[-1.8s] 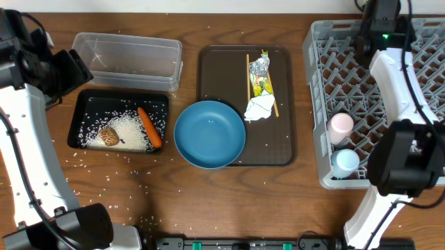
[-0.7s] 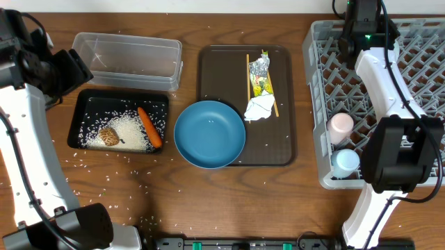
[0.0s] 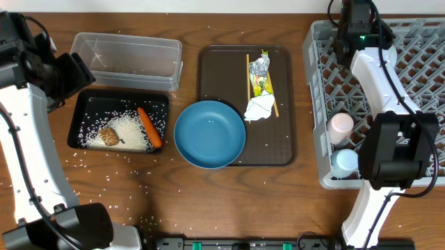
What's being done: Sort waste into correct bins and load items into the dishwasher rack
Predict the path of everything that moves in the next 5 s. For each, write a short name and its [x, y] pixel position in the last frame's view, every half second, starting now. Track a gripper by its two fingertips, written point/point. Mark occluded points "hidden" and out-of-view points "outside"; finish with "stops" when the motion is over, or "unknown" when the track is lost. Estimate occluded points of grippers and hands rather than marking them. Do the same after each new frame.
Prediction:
light blue bowl: [382, 54] [382, 53] [379, 52] [381, 50] [383, 51] [387, 53] [388, 54] [393, 49] [402, 48] [406, 54] [407, 59]
right gripper: [389, 39]/[384, 43] [387, 38]/[381, 42] [383, 36]/[377, 41] [384, 33]/[378, 38] [386, 33]/[380, 37] [391, 36]/[386, 40] [393, 37]/[387, 41] [400, 31]/[394, 35] [412, 28]/[406, 33] [416, 36]/[411, 40] [417, 42]/[412, 47]

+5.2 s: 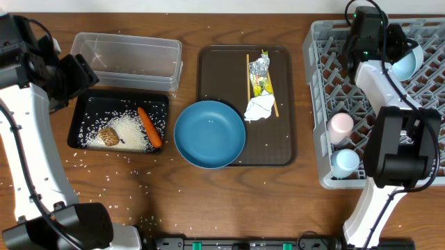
light blue bowl: [406, 60] [391, 60] [377, 67] [369, 74] stops
right gripper: [417, 44]/[412, 48] [396, 46]/[391, 50] [376, 43]/[367, 48] [374, 23]/[350, 18] [380, 11]/[345, 6] [323, 10]/[292, 11] [267, 18]/[244, 26] [244, 29]/[232, 41] [243, 65]/[241, 88] [238, 93]/[238, 113] [235, 115]/[236, 130]

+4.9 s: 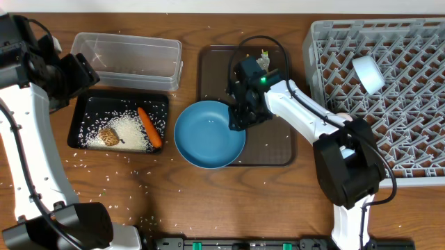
blue plate: [209, 134] [209, 134] [210, 131] [224, 108] [286, 68] [378, 26] [442, 22] hidden hidden hidden hidden
right gripper: [234, 113]/[236, 129] [236, 122]/[238, 133] [239, 122]/[243, 127] [253, 98]/[257, 104] [311, 69]/[316, 74] [392, 43]/[398, 49] [437, 50]/[443, 55] outside outside outside outside

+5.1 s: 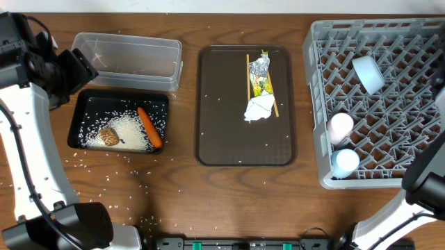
blue plate: hidden [439, 78] [426, 87] stops
crumpled white napkin: [259, 107] [259, 107] [259, 107] [259, 107] [260, 107] [261, 108] [262, 108] [248, 92] [212, 51] [173, 35] [151, 56]
left gripper: [74, 58]/[86, 77] [74, 58]/[86, 77] [74, 58]/[86, 77] [74, 59]/[86, 78] [74, 60]/[87, 78] [74, 60]/[87, 78] [74, 60]/[87, 78] [76, 61]/[88, 80] [79, 63]/[91, 82] [80, 65]/[92, 83] [83, 64]/[95, 83]
right gripper: outside [442, 10]/[435, 31] [422, 4]/[419, 24] [344, 21]/[343, 42] [259, 77]/[262, 96] [258, 88]/[263, 103] [257, 98]/[264, 109] [243, 90]/[250, 97] [211, 52]/[211, 60] [173, 39]/[168, 46] [152, 46]/[149, 56]

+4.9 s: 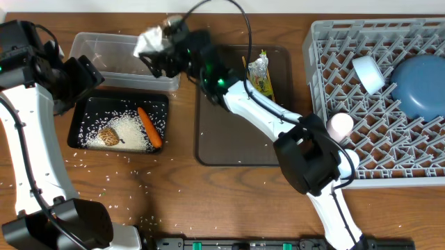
crumpled white napkin: [150, 43] [156, 110] [156, 111] [156, 113] [156, 113] [154, 115] [152, 108] [153, 61] [159, 67] stops
left gripper: [80, 65]/[92, 83] [96, 60]/[106, 81] [154, 62]/[156, 85] [158, 76]/[159, 99] [158, 83]/[158, 105] [155, 90]/[155, 109] [152, 96]/[152, 103] [155, 46]/[155, 57] [177, 44]/[176, 65] [234, 57]/[228, 76] [271, 70]/[258, 88]
right gripper: [150, 48]/[141, 56] [161, 39]/[179, 56] [216, 39]/[233, 51] [243, 42]/[257, 54] [253, 44]/[267, 55] [254, 45]/[268, 56] [256, 46]/[269, 57] [258, 49]/[270, 60] [267, 53]/[279, 62] [301, 52]/[315, 57] [319, 54]/[335, 56]

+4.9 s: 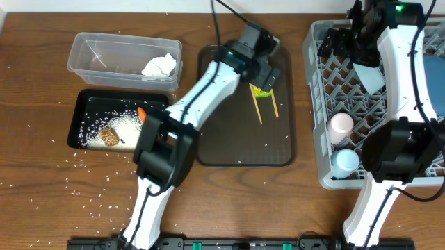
yellow-green foil wrapper: [259, 76] hidden [266, 76] [281, 77] [289, 79] [287, 80] hidden hidden hidden hidden [273, 85]
wooden chopstick: [252, 90] [252, 90] [256, 89] [261, 88] [263, 90] [262, 93] hidden hidden hidden hidden [255, 92]
wooden chopstick: [270, 83] [270, 83] [271, 83] [277, 88] [280, 95] [280, 97] [280, 97] [276, 96] stops
dark brown tray: [245, 106] [245, 106] [245, 106] [245, 106] [245, 106] [245, 106] [245, 106] [240, 104] [236, 103] stops
left gripper: [270, 68]/[259, 87] [273, 77]/[257, 93] [272, 80]/[259, 93] [274, 82]/[264, 92] [275, 80]/[262, 94] [281, 77]/[266, 95] [294, 83]/[277, 100] [290, 86]/[277, 100] [284, 87]/[275, 97] [278, 85]/[270, 95] [273, 83]/[265, 92]

